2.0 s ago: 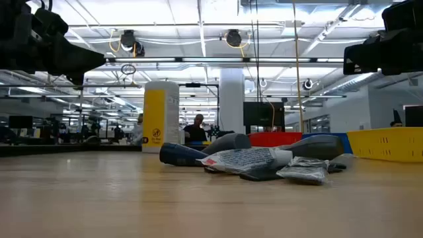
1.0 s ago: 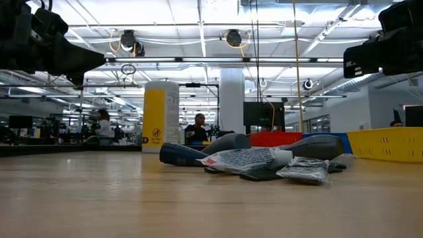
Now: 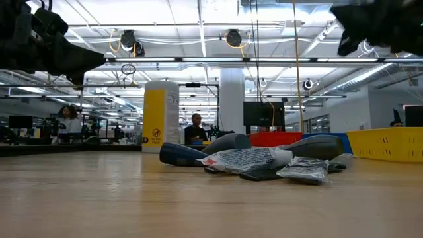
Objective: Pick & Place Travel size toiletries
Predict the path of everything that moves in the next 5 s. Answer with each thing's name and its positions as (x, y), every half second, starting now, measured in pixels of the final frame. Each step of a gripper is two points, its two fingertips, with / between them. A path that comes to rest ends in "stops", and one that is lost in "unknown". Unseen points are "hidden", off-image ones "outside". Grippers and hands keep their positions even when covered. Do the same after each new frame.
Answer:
dark gray bottle: (311, 147) (311, 148) (311, 148) (293, 114) (276, 108) (277, 127) (274, 125) (273, 121) (275, 131) hidden hidden
robot's right gripper: (330, 15)/(330, 15) (283, 88)/(283, 93) (307, 145)/(312, 146) (304, 141)/(307, 144) (277, 112)/(287, 117) (270, 134)/(281, 139) (265, 128)/(276, 133) (269, 110)/(281, 115) (266, 134)/(279, 136) (263, 125)/(278, 127) (269, 116)/(274, 118)

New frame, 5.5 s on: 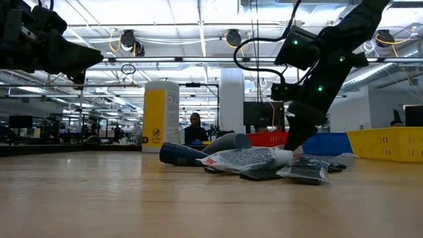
white toothpaste tube: (279, 151) (281, 139) hidden hidden hidden hidden hidden hidden hidden hidden hidden
robot's left gripper: (103, 57)/(100, 54) (103, 57)/(100, 54) (103, 57)/(100, 54) (103, 57)/(100, 54) (103, 57)/(100, 54) (103, 57)/(100, 54) (103, 57)/(100, 54) (103, 42)/(101, 39) (102, 6)/(100, 2) (153, 70)/(154, 68) (184, 94)/(193, 92)
robot's right gripper: (281, 155)/(284, 153) (284, 138)/(284, 138) (318, 101)/(319, 101) (323, 139)/(323, 139) (316, 135)/(325, 135) (272, 90)/(278, 94) (273, 69)/(270, 77) (269, 97)/(266, 103) (266, 111)/(267, 114) (264, 114)/(266, 115) (274, 76)/(276, 80)

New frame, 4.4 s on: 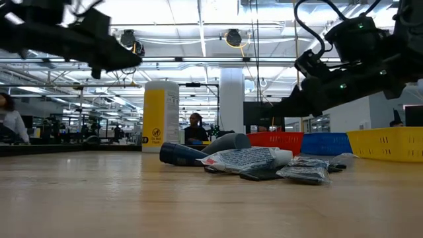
blue toiletry bottle: hidden hidden hidden hidden hidden hidden hidden (267, 118) (314, 119) (371, 119) (383, 134)
gray bottle: (225, 146) (225, 146) (225, 146) (227, 146) (232, 146) (235, 145) stops
robot's left gripper: (145, 63)/(146, 62) (179, 90)/(185, 87) (208, 120)/(218, 116) (220, 150)/(231, 149) (227, 154)/(229, 156) (262, 125)/(263, 125) (267, 121)/(268, 121) (268, 119)/(270, 119) (264, 86)/(276, 78) (257, 96)/(274, 95) (260, 94)/(275, 93)
robot's right gripper: (264, 114)/(266, 115) (267, 88)/(270, 91) (290, 74)/(290, 80) (290, 83)/(290, 88) (292, 97)/(292, 102) (286, 98)/(283, 103) (288, 106)/(280, 107) (273, 114)/(270, 114) (311, 108)/(309, 112) (393, 98)/(400, 97) (374, 129)/(387, 127)

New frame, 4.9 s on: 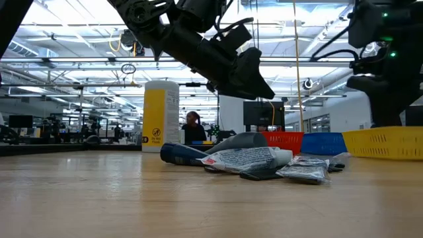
small white tube: hidden hidden hidden hidden hidden (270, 131) (297, 99) (327, 100) hidden hidden hidden
robot's left gripper: (259, 95)/(274, 94) (263, 94)/(277, 91) (258, 76)/(269, 72) (212, 84)/(217, 84) (205, 106)/(210, 104) (208, 116)/(213, 115) (211, 120)/(216, 119) (214, 111)/(220, 109) (215, 110)/(221, 108) (218, 108)/(222, 106) (196, 114)/(197, 112)
robot's right gripper: (376, 127)/(389, 125) (368, 122)/(379, 122) (299, 87)/(297, 96) (300, 93)/(292, 102) (262, 138)/(262, 139) (265, 158)/(265, 156) (296, 75)/(298, 75) (330, 112)/(334, 112) (320, 132)/(328, 131) (283, 118)/(289, 123) (275, 82)/(270, 94)

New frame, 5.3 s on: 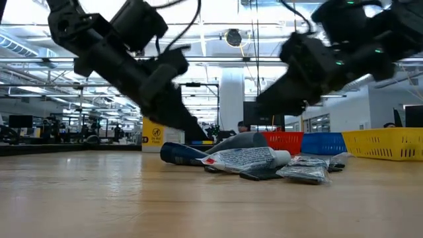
gray bottle: (237, 145) (237, 145) (228, 141) (278, 102) hidden hidden hidden hidden hidden hidden hidden
green basket: hidden hidden hidden hidden hidden hidden (413, 119) (414, 130) (415, 141) (412, 143) (409, 144)
robot's left gripper: (200, 134)/(202, 133) (207, 141)/(210, 140) (194, 152)/(200, 153) (173, 150)/(180, 152) (173, 151)/(180, 153) (175, 150)/(181, 152) (175, 150)/(182, 152) (178, 148)/(184, 149) (178, 148)/(184, 149) (181, 144)/(188, 145) (181, 145)/(188, 146)
robot's right gripper: (250, 99)/(250, 112) (224, 141)/(231, 150) (228, 149)/(232, 151) (292, 98)/(292, 105) outside outside outside outside outside outside outside

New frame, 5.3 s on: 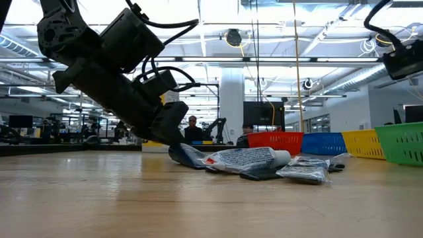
gray bottle: hidden hidden (415, 102) (372, 107) (300, 114) hidden hidden hidden hidden hidden hidden
robot's left gripper: (181, 145)/(188, 146) (181, 146)/(188, 147) (183, 143)/(190, 144) (185, 141)/(192, 142) (187, 139)/(193, 140) (186, 139)/(193, 140) (187, 140)/(193, 141) (188, 139)/(194, 140) (192, 134)/(198, 135) (205, 56)/(210, 54) (170, 78)/(169, 74)
robot's right gripper: outside outside outside (359, 85)/(367, 97) (258, 102)/(267, 102) (264, 132)/(275, 131) (260, 114)/(271, 115) (318, 128)/(317, 136) (326, 136)/(326, 135) (307, 113)/(305, 119) (303, 118)/(300, 121)

